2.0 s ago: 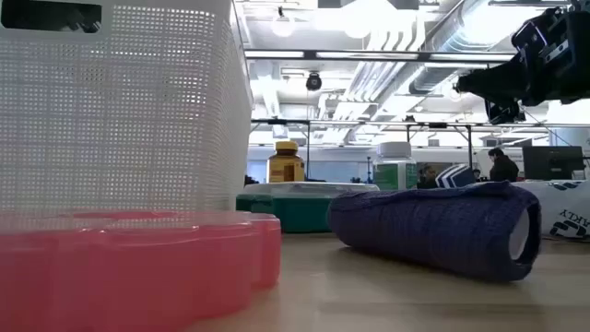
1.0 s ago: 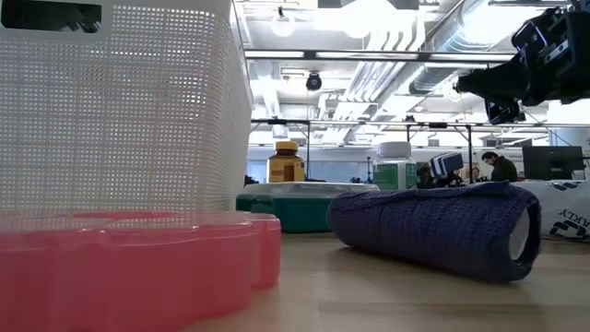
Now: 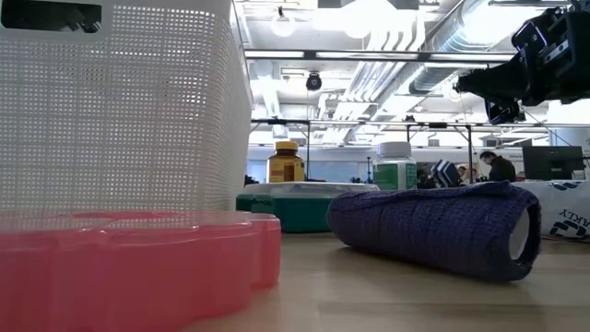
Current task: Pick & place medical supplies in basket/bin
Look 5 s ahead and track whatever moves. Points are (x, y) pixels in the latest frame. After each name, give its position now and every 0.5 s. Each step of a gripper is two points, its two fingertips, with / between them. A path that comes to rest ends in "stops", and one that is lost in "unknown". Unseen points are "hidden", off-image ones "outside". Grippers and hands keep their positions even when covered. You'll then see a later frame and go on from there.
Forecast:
robot's right gripper: (459, 84)/(459, 84) (459, 84)/(459, 84) (459, 84)/(459, 84) (459, 83)/(459, 83) (463, 29)/(463, 29) outside outside outside outside outside (283, 49)/(292, 56)

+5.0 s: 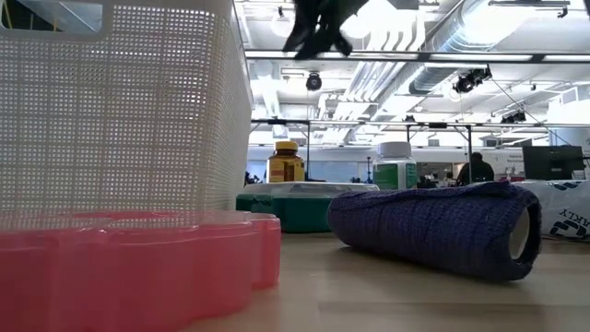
amber pill bottle with yellow cap: (286, 175) (286, 175) (286, 175) (286, 175) (286, 175) (285, 175) (289, 152) (301, 56) (257, 26) (218, 36) (185, 108)
robot's right gripper: (282, 55)/(291, 62) (277, 116)/(290, 120) (281, 133)/(293, 138) (277, 142)/(288, 145) (279, 147)/(290, 150) (279, 147)/(288, 149) (285, 119)/(294, 122) (303, 19)/(314, 27) outside (211, 5)/(222, 18) (185, 64)/(196, 72)

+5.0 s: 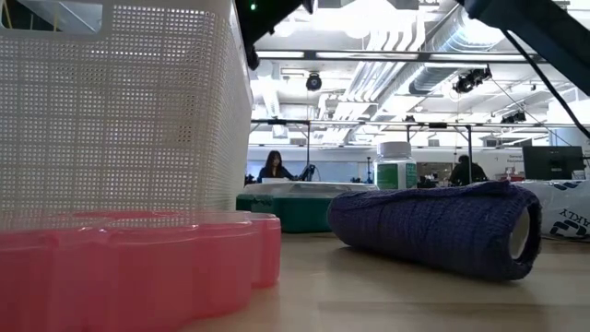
amber pill bottle with yellow cap: (185, 108) (161, 116) (153, 155) (155, 163) stops
robot's left gripper: outside outside outside outside outside outside (169, 31)/(171, 28) (148, 87)/(148, 86) (146, 131)/(145, 130) (168, 131)/(167, 129) (171, 119)/(171, 116)
robot's right gripper: (185, 64)/(196, 72) (163, 62)/(174, 73) (149, 91)/(160, 101) (149, 100)/(161, 110) (149, 62)/(164, 77) outside outside outside outside outside outside

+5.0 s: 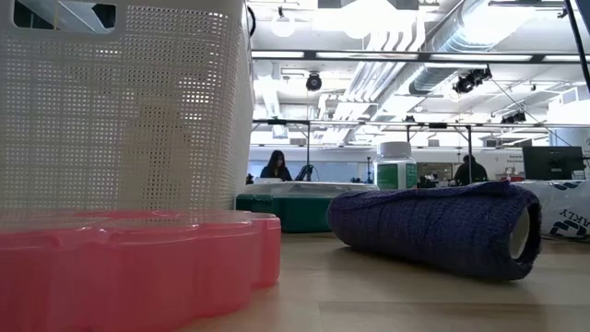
amber pill bottle with yellow cap: (156, 164) (156, 164) (159, 160) (176, 154) (186, 152) (177, 155) (170, 157) stops
robot's left gripper: (171, 119)/(171, 116) (136, 138)/(137, 137) (164, 131)/(165, 126) (182, 128)/(182, 123) (204, 119)/(204, 114) (106, 152)/(105, 150) (96, 158)/(93, 158) (80, 126)/(80, 125) (126, 41)/(130, 39) (115, 36)/(142, 27) (83, 54)/(112, 51)
robot's right gripper: outside outside outside outside outside outside outside outside/(312, 1) outside outside outside/(318, 8)

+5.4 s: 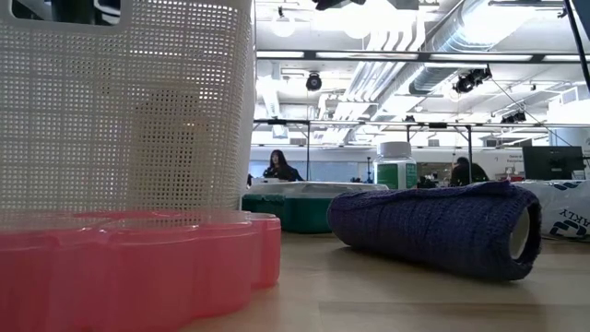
amber pill bottle with yellow cap: (170, 157) (159, 156) (112, 154) stops
white pill bottle with green label: (395, 177) (395, 177) (395, 177) (395, 177) (395, 177) (395, 177) (395, 177) (395, 177) (382, 161) (362, 135) (305, 41)
white mesh basket: (125, 107) (117, 109) (96, 106) stops
robot's left gripper: (58, 82)/(89, 81) (64, 85)/(72, 86) (72, 90)/(79, 91) (74, 81)/(82, 82) (104, 36)/(112, 35) (128, 13)/(134, 8) (131, 12)/(136, 7) (143, 7)/(148, 1) (147, 6)/(152, 0) outside outside
robot's right gripper: (315, 0)/(318, 9) (314, 0)/(317, 9) outside/(317, 9) outside/(317, 8) (319, 6)/(323, 15) (363, 88)/(369, 94) (377, 128)/(399, 135) (378, 153)/(405, 159) (386, 152)/(406, 158) (390, 151)/(402, 155) (313, 8)/(326, 28)

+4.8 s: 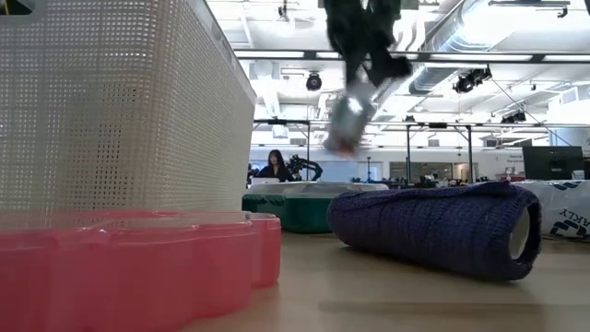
white pill bottle with green label: (350, 120) (275, 27) (226, 2) (237, 16) (242, 20) (237, 11) (235, 9) (228, 9) hidden hidden hidden
robot's left gripper: outside outside outside outside outside (236, 17)/outside (245, 18)/outside (241, 19)/outside (211, 10)/outside (190, 66)/(202, 44) (184, 130)/(201, 112)
robot's right gripper: (347, 83)/(362, 96) outside outside/(253, 2) outside/(261, 18) outside/(263, 18) outside/(264, 15) outside/(262, 6) outside/(263, 10) outside/(273, 5) outside/(276, 7) outside/(276, 8)

